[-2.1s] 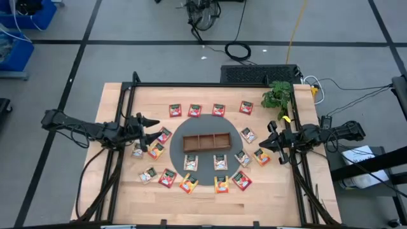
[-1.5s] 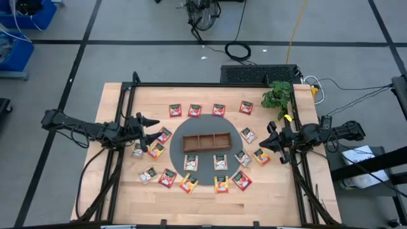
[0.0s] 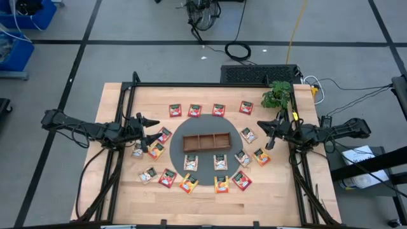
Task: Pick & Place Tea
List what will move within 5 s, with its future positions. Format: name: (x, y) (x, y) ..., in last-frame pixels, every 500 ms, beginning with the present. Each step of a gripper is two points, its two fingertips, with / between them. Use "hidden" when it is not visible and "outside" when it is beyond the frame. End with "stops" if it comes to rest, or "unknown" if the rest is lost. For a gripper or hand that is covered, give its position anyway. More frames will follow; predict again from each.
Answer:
red tea packet: (164, 135) (164, 135) (164, 135) (164, 135) hidden hidden hidden hidden hidden (195, 140) (194, 141)
robot's left gripper: (161, 122)/(164, 134) (161, 121)/(164, 133) (158, 120)/(163, 130) (158, 127)/(166, 135) (157, 132)/(165, 140) (160, 134)/(168, 142) (162, 140)/(164, 142) (165, 133)/(166, 133) (189, 131)/(189, 132) (197, 140)/(197, 141) (195, 140)/(195, 140)

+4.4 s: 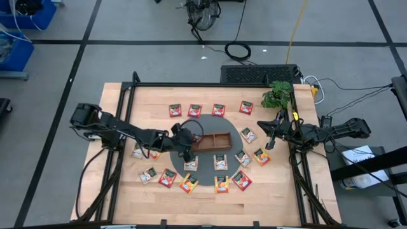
robot's left gripper: (197, 140)/(197, 141) (195, 140)/(195, 140) (194, 140)/(195, 140) (193, 138)/(196, 143) (194, 135)/(198, 143) (199, 148)/(200, 153) (199, 151)/(199, 151) (200, 144)/(200, 144) (200, 142)/(200, 142) (198, 133)/(198, 133) (198, 131)/(199, 131)

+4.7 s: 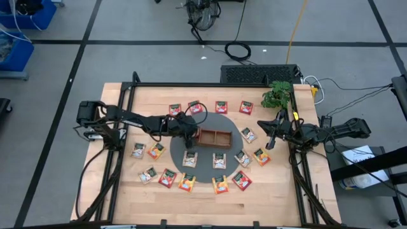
red tea packet: (167, 178) (167, 178) (167, 178) (167, 178) (167, 178) (167, 177) (167, 174) (164, 171) (161, 169) (159, 168) (166, 161)
robot's left gripper: (198, 129)/(198, 129) (199, 133)/(199, 134) (178, 153)/(178, 155) (173, 172)/(176, 178) (164, 177)/(170, 181) (173, 174)/(177, 180) (163, 169)/(168, 175) (159, 166)/(167, 171) (151, 167)/(163, 172) (153, 167)/(163, 172) (161, 173)/(163, 174)

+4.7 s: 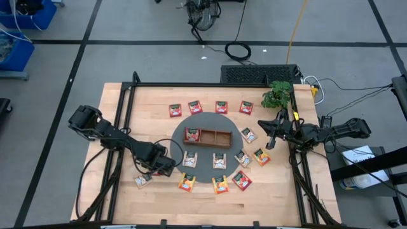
red tea packet: (159, 168) (170, 156) (182, 145) (193, 134) stops
robot's left gripper: (154, 168)/(161, 171) (166, 174)/(166, 174) (180, 148)/(180, 148) (196, 127)/(196, 127) (199, 130)/(199, 130) (193, 132)/(195, 133) (192, 132)/(196, 136) (191, 129)/(198, 136) (173, 112)/(179, 117) (161, 105)/(168, 109) (170, 102)/(176, 104)

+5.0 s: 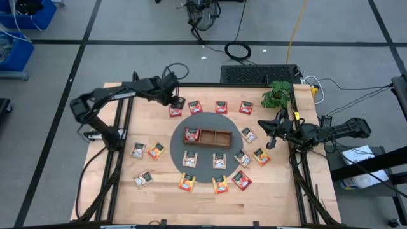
red tea packet: (175, 110) (174, 110) (174, 110) (174, 110) (171, 110) (173, 113) (187, 126) (193, 133) stops
robot's left gripper: (170, 102)/(176, 104) (170, 110)/(178, 113) (167, 108)/(178, 111) (167, 112)/(176, 115) (171, 114)/(172, 115) (173, 107)/(173, 107) (191, 116)/(191, 116) (196, 128)/(196, 128) (195, 129)/(195, 129) stops

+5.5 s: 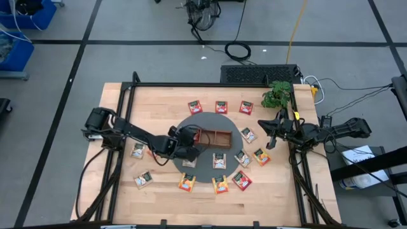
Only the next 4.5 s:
robot's left gripper: (195, 134)/(195, 134) (194, 133)/(197, 135) (195, 133)/(201, 138) (195, 130)/(202, 136) (195, 134)/(200, 141) (188, 133)/(194, 139) (194, 137)/(196, 139) (190, 134)/(190, 134) (190, 133)/(190, 134) (195, 129)/(195, 129)

